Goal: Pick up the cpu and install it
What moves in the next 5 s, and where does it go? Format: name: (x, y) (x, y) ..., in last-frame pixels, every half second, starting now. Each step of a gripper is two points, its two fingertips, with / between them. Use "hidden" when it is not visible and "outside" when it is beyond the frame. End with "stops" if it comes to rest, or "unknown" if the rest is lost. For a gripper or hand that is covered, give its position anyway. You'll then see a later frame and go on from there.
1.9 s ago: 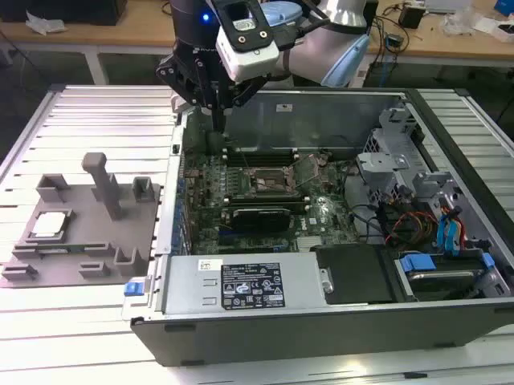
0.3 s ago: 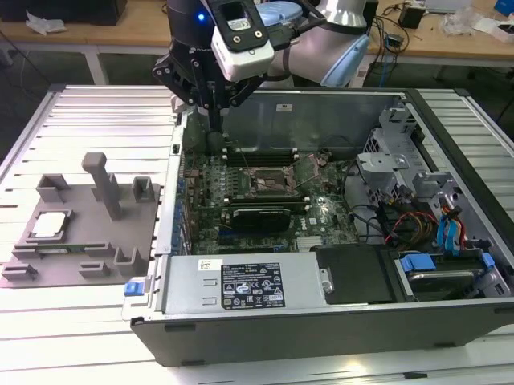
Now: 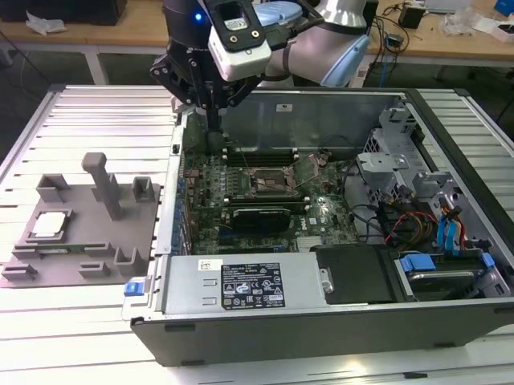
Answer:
gripper: (215, 132)/(215, 132) (206, 132)/(205, 132) (197, 132)/(197, 132) (189, 132)/(189, 132) (178, 132)/(177, 132) (168, 133)/(168, 133) (158, 134)/(158, 134) (147, 135)/(147, 135) (137, 137)/(137, 137) (129, 141)/(128, 141) (118, 144)/(117, 144)

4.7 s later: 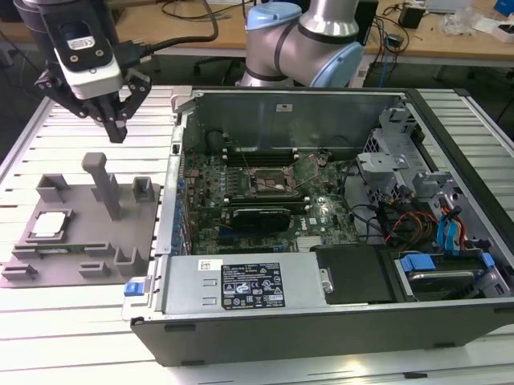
gripper: (124, 143)/(123, 143) (114, 145)/(114, 145) (104, 149)/(104, 149) (94, 153)/(94, 153) (87, 155)/(87, 155) (76, 159)/(76, 159) (63, 163)/(62, 163) (55, 169)/(54, 169) (52, 171)/(52, 171) stops

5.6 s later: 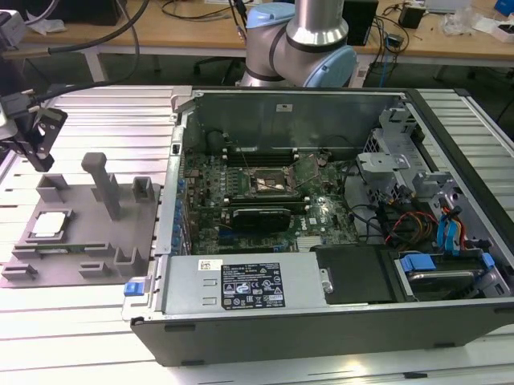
gripper: (51, 172)/(51, 172) (47, 174)/(47, 174) (45, 181)/(44, 181) (45, 195)/(44, 195) (45, 204)/(44, 204) (46, 210)/(45, 210) (43, 214)/(42, 214) (44, 218)/(44, 218) (49, 221)/(48, 221) (52, 222)/(52, 222) (52, 223)/(52, 223)

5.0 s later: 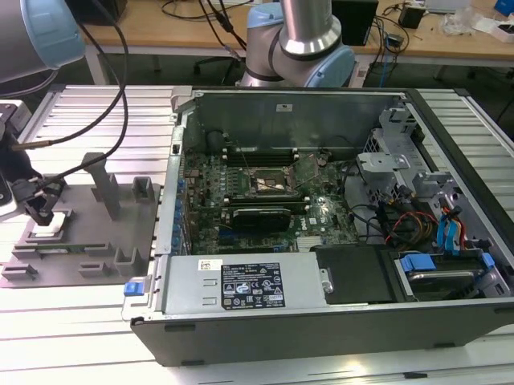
gripper: (52, 223)/(52, 223) (52, 223)/(52, 223) (58, 223)/(47, 223) (66, 223)/(36, 223) (68, 224)/(38, 224) (69, 225)/(40, 225) stops

